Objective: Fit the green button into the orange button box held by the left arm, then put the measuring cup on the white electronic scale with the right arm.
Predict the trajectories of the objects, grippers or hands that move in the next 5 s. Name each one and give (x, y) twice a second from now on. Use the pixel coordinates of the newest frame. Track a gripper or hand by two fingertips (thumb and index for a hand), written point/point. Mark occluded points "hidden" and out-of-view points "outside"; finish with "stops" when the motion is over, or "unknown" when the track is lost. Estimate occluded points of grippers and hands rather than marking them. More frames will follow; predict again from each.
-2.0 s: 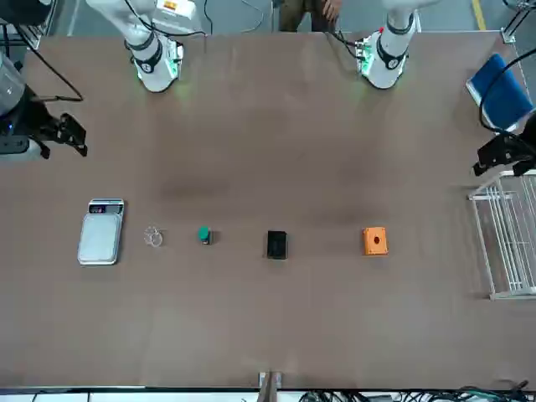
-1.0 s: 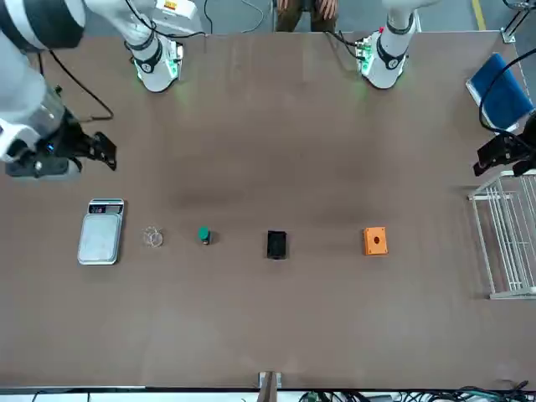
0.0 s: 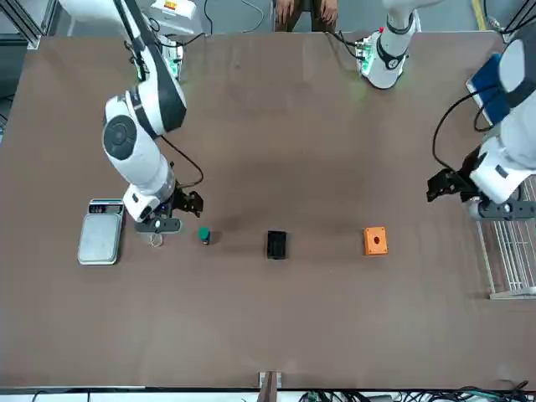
left gripper: (199, 217)/(175, 219) (211, 225)/(189, 227) (212, 231)/(192, 233) (212, 234)/(194, 235) (211, 236)/(196, 236) (211, 238)/(197, 237) (214, 239)/(202, 237) (236, 238)/(223, 237) (276, 236)/(264, 236) (284, 240)/(272, 239) (285, 239)/(274, 238)
right gripper: (429, 201)/(464, 202) (393, 216)/(420, 216) (367, 225)/(391, 227) (364, 231)/(387, 233) (365, 237)/(387, 238) (366, 242)/(388, 243) (365, 244)/(386, 245) (364, 243)/(385, 245) (364, 243)/(385, 245) (364, 246)/(386, 247) (366, 252)/(387, 253)

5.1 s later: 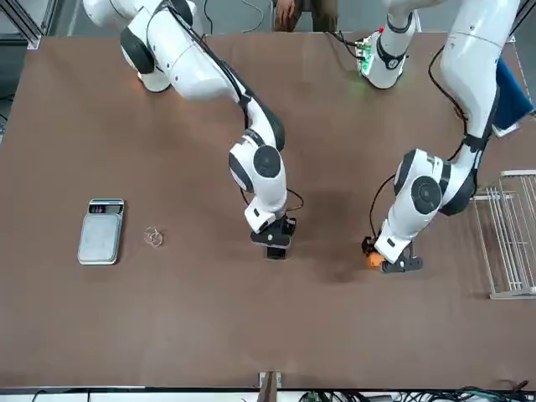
hand on the left: (294, 13)/(287, 23) (294, 13)/(287, 23) (294, 13)/(287, 23) (294, 13)/(287, 23) (294, 13)/(287, 23) (294, 13)/(287, 23) (294, 13)/(287, 23) (294, 13)/(287, 23) (294, 13)/(287, 23) (287, 11)/(281, 20) (271, 4)/(265, 13)

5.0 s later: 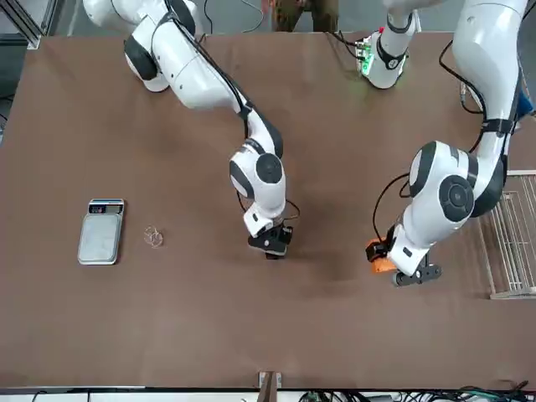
orange button box: (382, 255) (381, 255) (353, 249) (317, 244) hidden (281, 240) stops
left gripper: (284, 244)/(268, 243) (287, 242)/(267, 240) (250, 244)/(226, 240) (194, 229)/(163, 223) (131, 183)/(97, 177) (90, 158)/(54, 155) (82, 158)/(45, 157) (81, 161)/(44, 160) stops
right gripper: (369, 260)/(394, 257) (368, 260)/(392, 257) (341, 251)/(364, 250) (305, 244)/(328, 245) (276, 241)/(298, 242) (269, 240)/(290, 241) stops
hand on the left: (271, 4)/(265, 13) (293, 8)/(288, 18) (296, 11)/(290, 21) stops

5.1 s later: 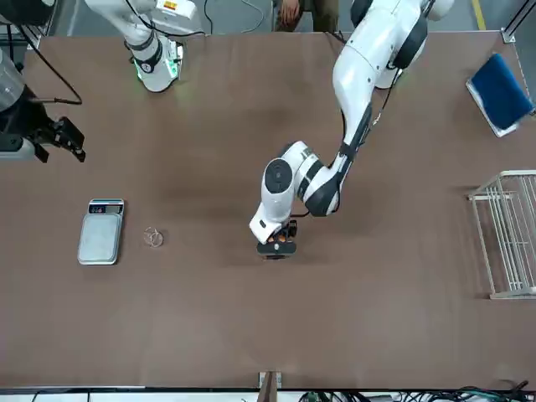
left gripper: (83, 162)/(45, 162) (83, 165)/(45, 166) (85, 168)/(47, 168) (87, 169)/(50, 170) stops

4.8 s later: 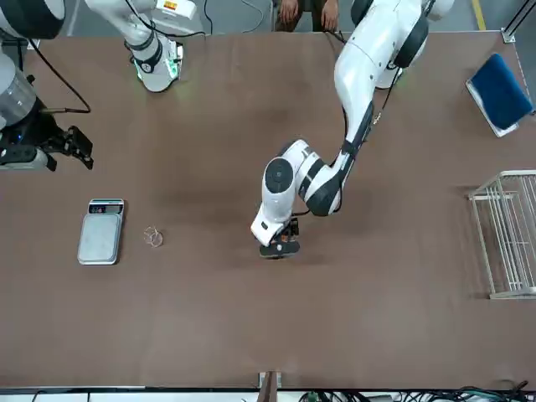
left gripper: (91, 169)/(54, 171) (90, 169)/(53, 171) (95, 181)/(61, 182) (124, 214)/(96, 215) (142, 227)/(117, 227) (160, 239)/(139, 240) (166, 241)/(146, 242) (162, 241)/(147, 241) stops
right gripper: (264, 238)/(291, 237) (272, 235)/(291, 234) (276, 235)/(283, 234) (276, 235)/(282, 235) stops

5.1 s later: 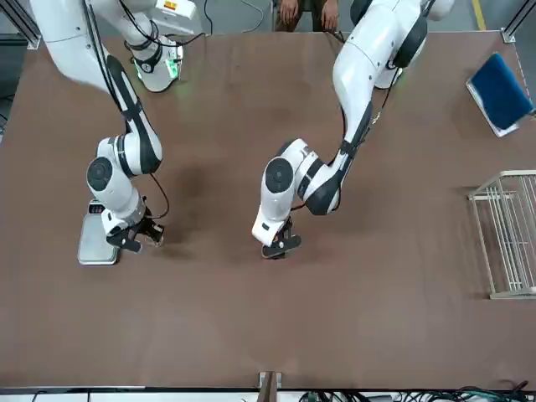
clear measuring cup: (153, 238) (134, 234) (115, 231) (101, 230) (95, 233) (92, 236) stops
left gripper: (158, 243)/(146, 240) (140, 238)/(127, 237) (121, 233)/(108, 234) (106, 230)/(94, 233) (98, 232)/(87, 236) (94, 235)/(83, 239) (97, 238)/(84, 242) (100, 237)/(83, 241) (100, 225)/(77, 230) (94, 201)/(66, 204) (76, 162)/(40, 167)
right gripper: (272, 236)/(278, 235) (273, 237)/(278, 236) (273, 237)/(279, 236) (273, 237)/(279, 236) (274, 237)/(279, 236) (274, 237)/(280, 236) (274, 237)/(280, 236) (276, 237)/(282, 236) (295, 239)/(303, 238) (339, 244)/(350, 242) (398, 220)/(420, 217)

